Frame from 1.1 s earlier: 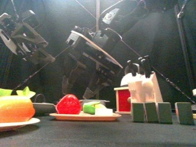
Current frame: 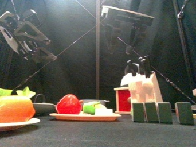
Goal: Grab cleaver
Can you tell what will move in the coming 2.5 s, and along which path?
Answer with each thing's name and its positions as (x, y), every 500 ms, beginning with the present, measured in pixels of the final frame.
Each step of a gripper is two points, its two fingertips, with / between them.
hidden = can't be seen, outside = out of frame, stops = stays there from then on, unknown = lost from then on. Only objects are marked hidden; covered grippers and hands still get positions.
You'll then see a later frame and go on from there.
right gripper: (111, 54)/(128, 54) (118, 62)/(133, 62) (125, 70)/(138, 70) (127, 72)/(137, 72) (129, 72)/(136, 72) (131, 71)/(136, 71)

